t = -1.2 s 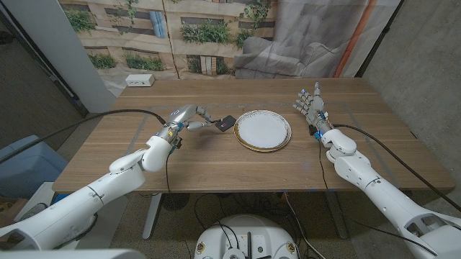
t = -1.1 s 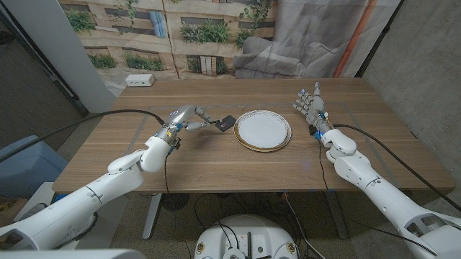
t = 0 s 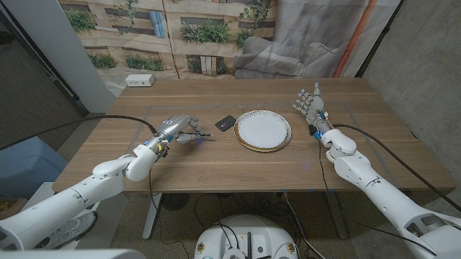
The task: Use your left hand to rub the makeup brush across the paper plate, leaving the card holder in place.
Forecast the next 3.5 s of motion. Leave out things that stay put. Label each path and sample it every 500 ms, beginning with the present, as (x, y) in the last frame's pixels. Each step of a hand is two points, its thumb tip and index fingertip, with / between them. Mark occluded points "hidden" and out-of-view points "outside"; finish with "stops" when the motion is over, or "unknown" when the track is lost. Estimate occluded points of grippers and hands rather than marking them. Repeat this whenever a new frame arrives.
left robot hand: (200, 136)/(202, 132) (201, 140)/(203, 136) (201, 142)/(203, 138) (201, 143)/(203, 136) (201, 145)/(205, 134) (201, 146)/(206, 131) (204, 141)/(208, 126) (207, 134)/(209, 122)

